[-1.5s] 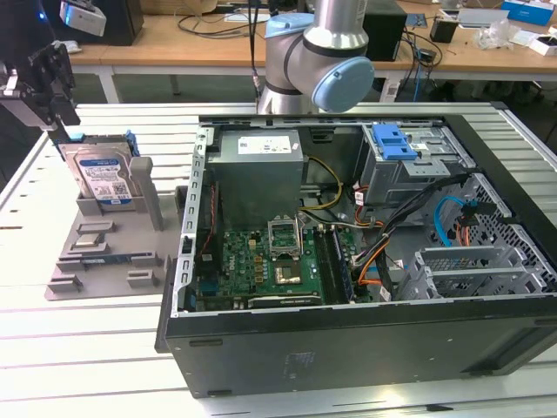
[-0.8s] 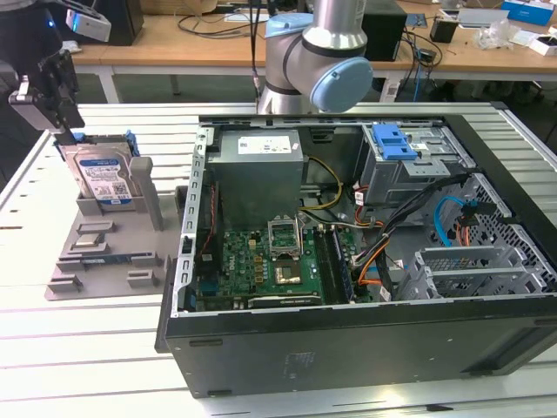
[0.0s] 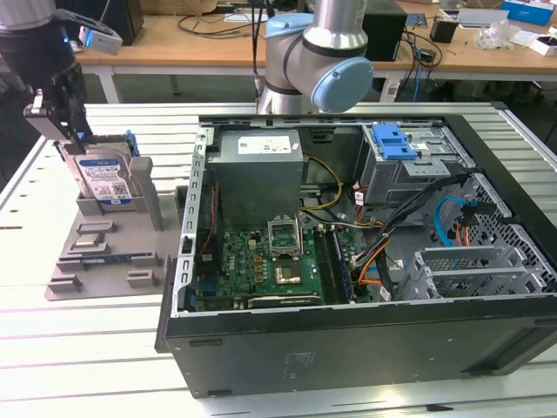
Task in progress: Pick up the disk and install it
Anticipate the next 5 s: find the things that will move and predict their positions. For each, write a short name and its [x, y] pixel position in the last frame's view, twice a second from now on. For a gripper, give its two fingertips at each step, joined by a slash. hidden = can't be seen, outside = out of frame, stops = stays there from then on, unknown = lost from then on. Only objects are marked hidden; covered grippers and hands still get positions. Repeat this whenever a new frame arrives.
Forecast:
hard disk in blue caddy: [104, 174] [105, 174] [105, 174] [105, 173] [105, 172] [104, 169] [102, 166] [101, 163] [100, 160] [98, 155] [96, 150]
black robot gripper: [77, 155]/[81, 142] [79, 158]/[83, 146] [82, 162]/[85, 150] [85, 165]/[87, 154] [86, 166]/[88, 155] [84, 163]/[87, 152] [83, 160]/[85, 149] [81, 156]/[84, 146] [80, 153]/[83, 143] [77, 147]/[80, 137] [74, 141]/[77, 131]

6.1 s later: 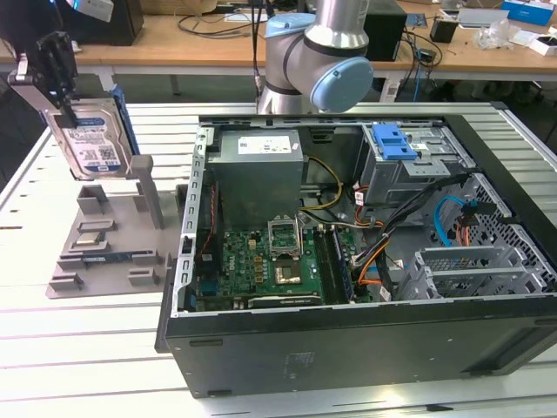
hard disk in blue caddy: [92, 139] [91, 136] [90, 132] [89, 128] [88, 125] [86, 120] [84, 116] [82, 111] [80, 106] [78, 101] [77, 97]
black robot gripper: [68, 127]/[71, 118] [66, 123]/[70, 114] [64, 120]/[68, 110] [63, 116]/[66, 106] [61, 112]/[64, 103] [58, 107]/[62, 98] [56, 102]/[60, 93] [53, 97]/[58, 88] [51, 92]/[55, 83] [48, 87]/[53, 78] [46, 82]/[50, 73]

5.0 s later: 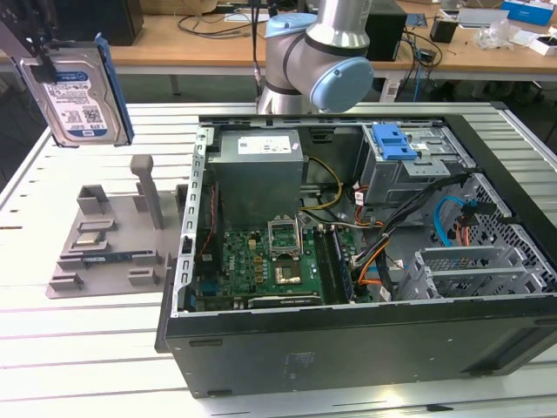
hard disk in blue caddy: [77, 97] [72, 86] [70, 77] [67, 70] [64, 62] [63, 57] [59, 49] [55, 37] [56, 32] [57, 27] [70, 25]
black robot gripper: [46, 82]/[50, 73] [40, 70]/[45, 62] [37, 61]/[41, 52] [33, 53]/[38, 44] [29, 44]/[34, 36] [26, 39]/[31, 31] [22, 29]/[27, 22] [16, 17]/[22, 10] [17, 11]/[23, 6] [18, 6]/[24, 2] [32, 2]/[38, 0]

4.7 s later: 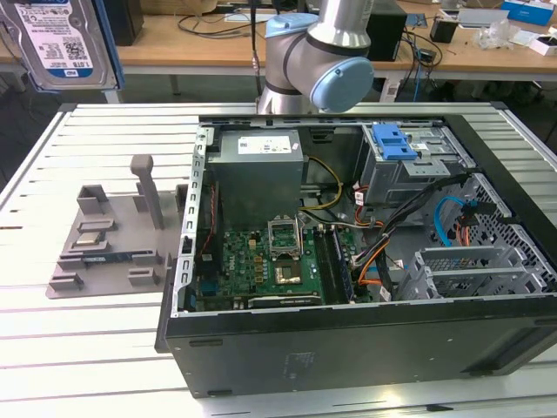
hard disk in blue caddy: [57, 25] [78, 24] [97, 24] [113, 24] [127, 24] [140, 24] [153, 24] [171, 24] [188, 24] [205, 24] [222, 24]
black robot gripper: [18, 3]/[24, 0] [42, 2]/[47, 0] [64, 2]/[68, 0] [81, 2]/[85, 0] [96, 2]/[100, 0] [111, 2]/[115, 0] [126, 2]/[130, 0] [145, 2]/[148, 0] [164, 3]/[166, 0] [183, 5]/[185, 0] [202, 6]/[203, 0]

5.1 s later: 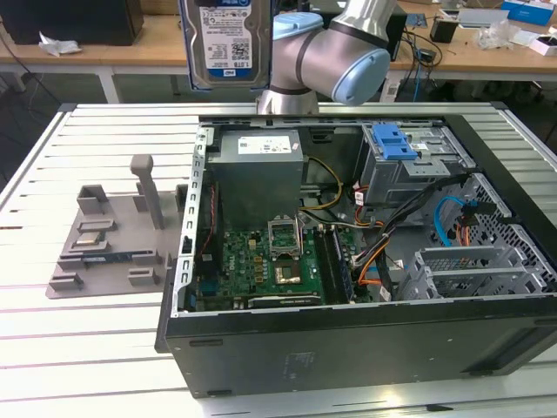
hard disk in blue caddy: [225, 24] [235, 26] [246, 28] [258, 30] [267, 32] [272, 33] [277, 35] [281, 36] [284, 38] [289, 40] [294, 42]
black robot gripper: [205, 6]/[207, 0] [215, 8]/[216, 1] [226, 10]/[227, 3] [238, 12]/[239, 5] [248, 13]/[249, 6] [254, 15]/[255, 8] [259, 17]/[259, 10] [264, 19]/[264, 11] [267, 20]/[267, 12] [273, 22]/[273, 14] [278, 24]/[278, 16]

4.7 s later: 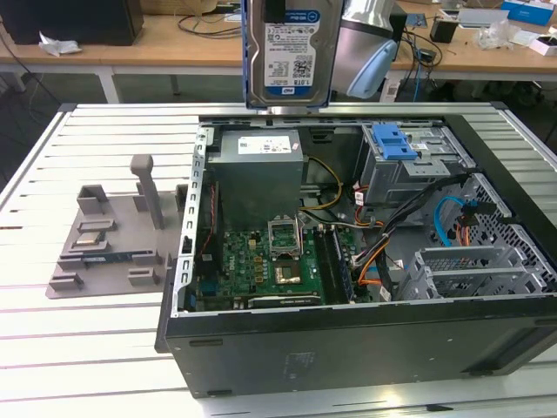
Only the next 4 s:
hard disk in blue caddy: [292, 41] [296, 43] [301, 45] [304, 46] [308, 48] [312, 50] [315, 53] [317, 57] [319, 59]
black robot gripper: [275, 23]/[275, 15] [280, 25]/[280, 17] [285, 27]/[285, 19] [289, 28]/[289, 20] [293, 30]/[292, 22] [297, 32]/[296, 23] [299, 35]/[299, 26] [302, 38]/[301, 29] [303, 40]/[302, 31]

